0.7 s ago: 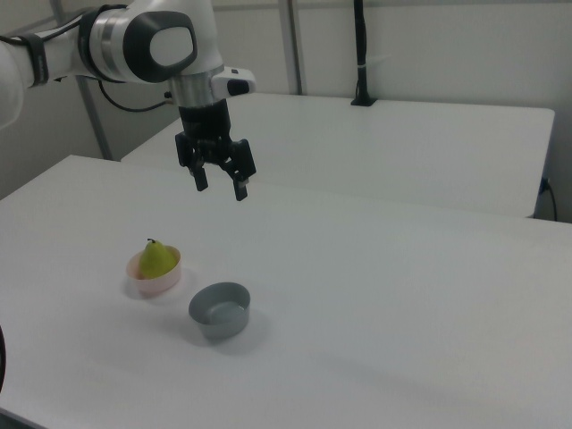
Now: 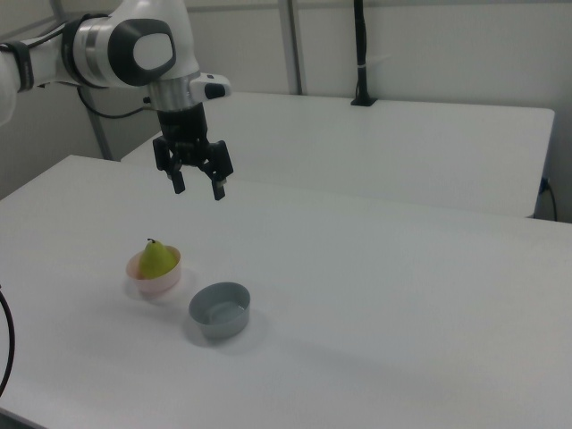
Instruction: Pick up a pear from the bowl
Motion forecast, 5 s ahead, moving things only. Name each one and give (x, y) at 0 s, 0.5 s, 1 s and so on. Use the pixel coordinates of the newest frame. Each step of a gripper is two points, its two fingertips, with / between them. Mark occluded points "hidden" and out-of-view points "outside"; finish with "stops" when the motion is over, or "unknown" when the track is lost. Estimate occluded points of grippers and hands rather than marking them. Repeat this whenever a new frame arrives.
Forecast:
green pear: (156, 260) (156, 260) (157, 258) (157, 254) (158, 251) (183, 251) (221, 254) (258, 257) (271, 261) stops
gripper: (220, 198)/(184, 193) (176, 207)/(139, 206) (177, 246)/(141, 248) (179, 259)/(145, 264) (176, 260)/(145, 264) (190, 218)/(159, 221) (267, 232)/(237, 231) (285, 257)/(255, 256) (286, 260)/(253, 259) (287, 237)/(253, 235) (247, 192)/(210, 187)

